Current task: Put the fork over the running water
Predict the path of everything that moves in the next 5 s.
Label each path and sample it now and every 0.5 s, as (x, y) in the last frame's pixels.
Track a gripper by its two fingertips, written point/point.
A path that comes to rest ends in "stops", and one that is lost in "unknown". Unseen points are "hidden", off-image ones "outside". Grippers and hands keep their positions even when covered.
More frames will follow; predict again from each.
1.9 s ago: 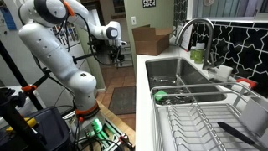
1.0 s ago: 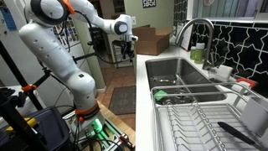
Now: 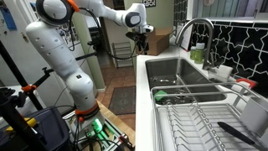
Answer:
gripper: (146, 54)/(140, 51) (151, 58)/(147, 55) (162, 66)/(158, 63) (167, 70)/(164, 66) (168, 71)/(165, 68) (169, 77)/(166, 73) (169, 80)/(167, 76) (169, 81)/(167, 76) (169, 82)/(167, 78) (169, 82)/(168, 80) (168, 81)/(168, 80)

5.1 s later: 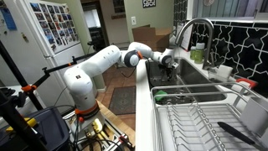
metal fork: (166, 81) (166, 78) (164, 73) (163, 70) (164, 70) (164, 71) (165, 72) (166, 73) stops
gripper: (168, 80)/(168, 80) (167, 78)/(167, 78) (164, 73)/(163, 72) (163, 70)/(163, 70) (161, 70)/(161, 70) (163, 70)/(163, 70) (166, 71)/(166, 71) stops

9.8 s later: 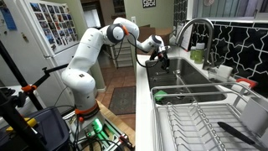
metal fork: (168, 73) (168, 73) (168, 73) (168, 73) (167, 74) (167, 77) (168, 81) stops
gripper: (168, 72)/(168, 72) (168, 72)/(168, 72) (168, 73)/(168, 73) (168, 73)/(168, 73) (167, 74)/(167, 74) (169, 76)/(169, 77) (171, 80)/(170, 80) (171, 75)/(169, 74) (165, 63)/(165, 62) (158, 51)/(161, 53) (155, 44)/(161, 47)

